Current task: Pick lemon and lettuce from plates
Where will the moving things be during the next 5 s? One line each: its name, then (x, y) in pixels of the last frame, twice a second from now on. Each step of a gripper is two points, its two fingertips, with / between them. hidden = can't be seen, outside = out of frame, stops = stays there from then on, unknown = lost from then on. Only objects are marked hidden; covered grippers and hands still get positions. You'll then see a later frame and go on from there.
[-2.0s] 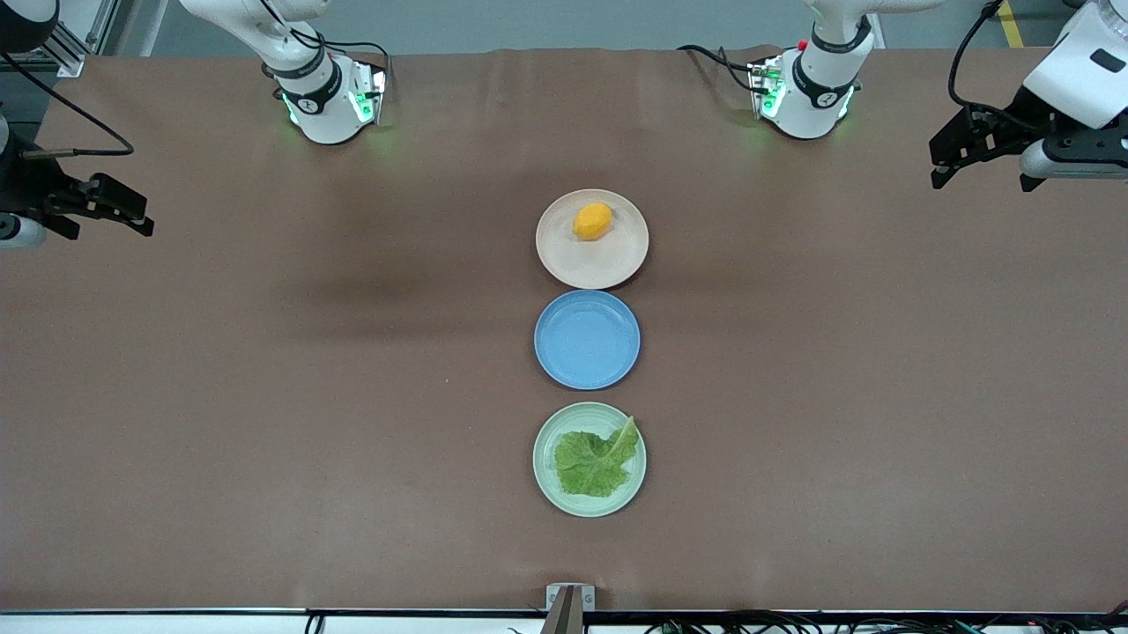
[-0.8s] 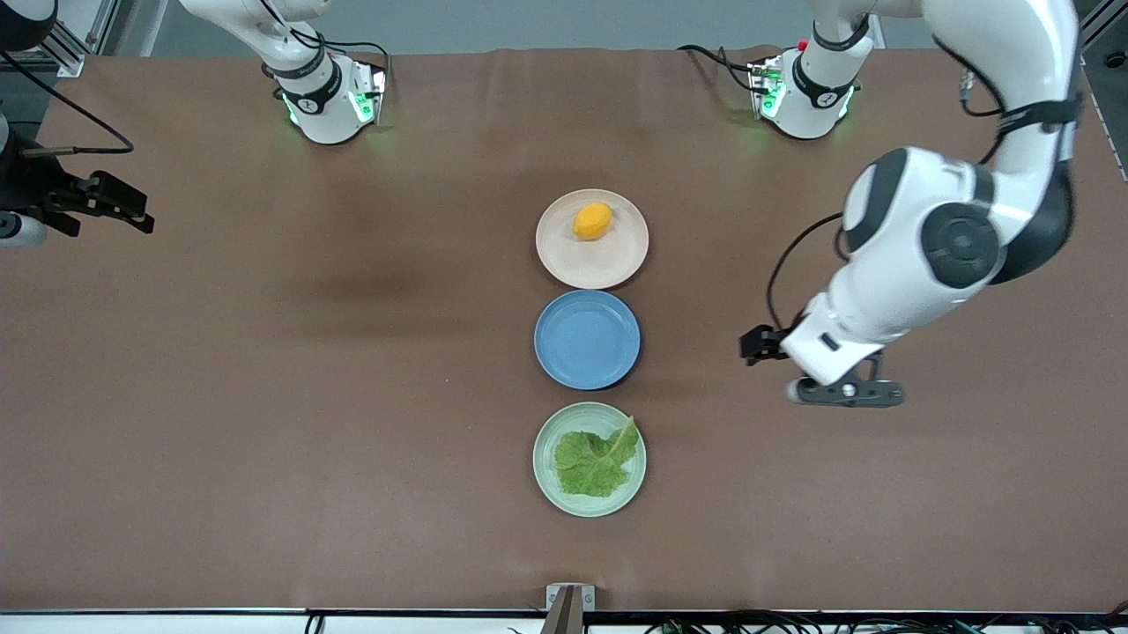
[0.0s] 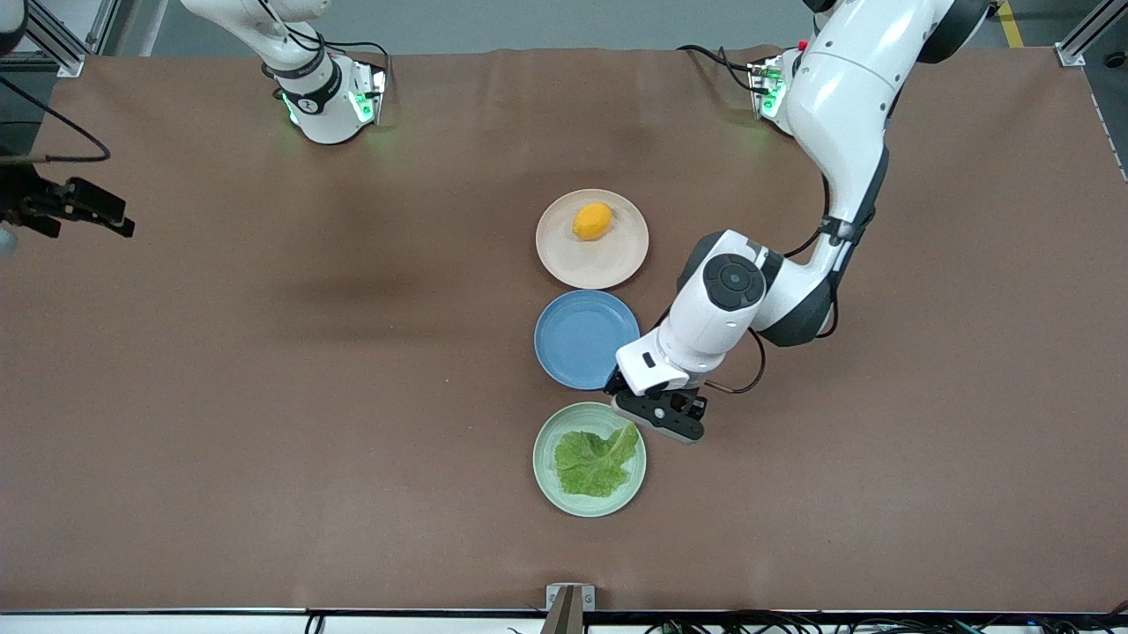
yellow lemon: (592, 222) (592, 222) (592, 222) (592, 222) (592, 222) (592, 222) (592, 222) (587, 222) (581, 225) (534, 276) (455, 335)
green lettuce leaf: (594, 460) (594, 460) (593, 461) (592, 462) (590, 464) (583, 467) (582, 468) (651, 454) (764, 428) (818, 423) (839, 416)
robot's left gripper: (616, 408)/(663, 428) (594, 421)/(628, 440) (593, 434)/(620, 454) (593, 437)/(617, 458) (600, 444)/(612, 454) (602, 450)/(604, 452) (602, 451)/(604, 453) (670, 432)/(672, 433) (793, 401)/(795, 402) (846, 399)/(848, 399) (849, 390)/(876, 392)
robot's right gripper: (62, 230)/(130, 230) (95, 291)/(157, 294) (183, 275)/(234, 297) (343, 272)/(382, 306) (468, 233)/(498, 269) (538, 226)/(561, 260) (565, 208)/(587, 241) (582, 197)/(603, 227) (582, 209)/(597, 229) (535, 260)/(557, 278) (432, 329)/(460, 339)

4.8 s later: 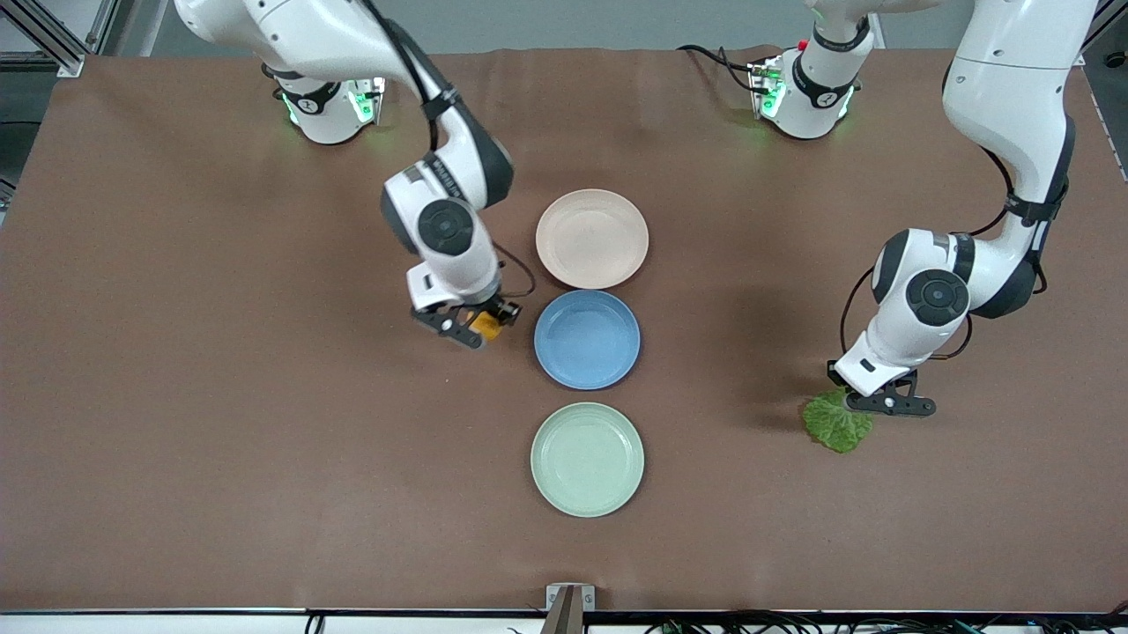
yellow lemon: (485, 322) (406, 355) (346, 379) (327, 384) (324, 386) stops
robot's left gripper: (849, 390)/(861, 391) (848, 394)/(901, 397) (886, 385)/(952, 386) (902, 370)/(971, 368) (892, 361)/(960, 359) (897, 363)/(968, 361) (924, 324)/(999, 319) (951, 235)/(1029, 226) (949, 220)/(1024, 212) (944, 197)/(1020, 193) (948, 190)/(1025, 188)
robot's right gripper: (472, 308)/(499, 321) (380, 348)/(409, 355) (326, 369)/(355, 372) (309, 377)/(338, 379) (302, 382)/(335, 384) (286, 390)/(332, 392) (239, 400)/(291, 400) (171, 374)/(230, 374) (120, 367)/(181, 369) (106, 369)/(169, 371) (96, 347)/(159, 348)

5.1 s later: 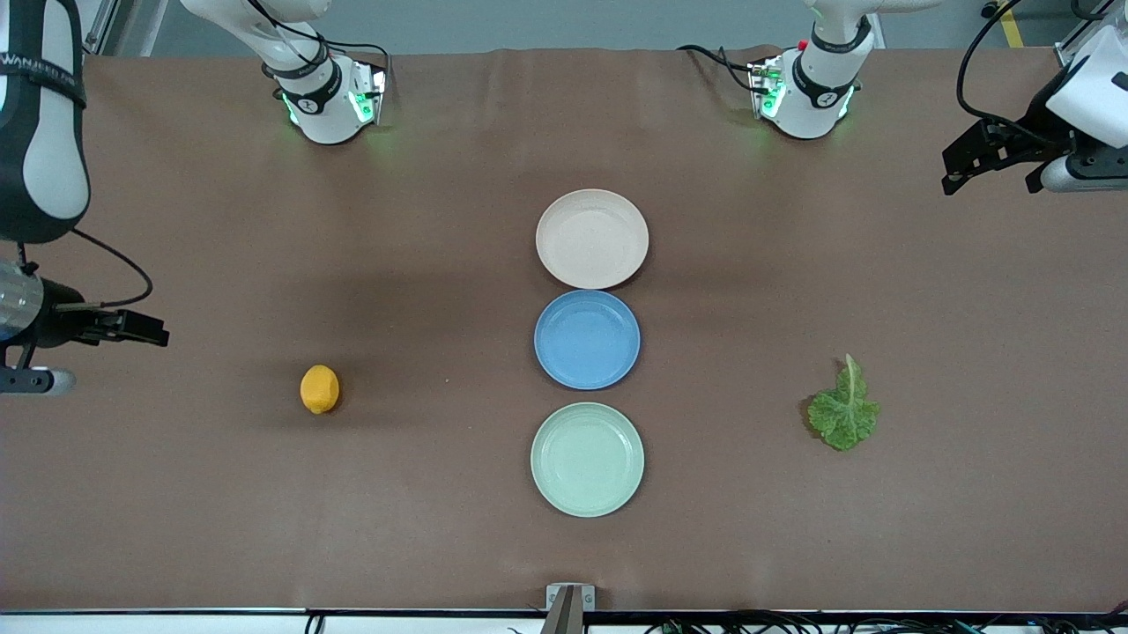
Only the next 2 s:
robot's right gripper: (100, 338)/(163, 339) (90, 296)/(155, 296) (61, 248)/(130, 248) (55, 235)/(126, 234) (60, 236)/(132, 234)

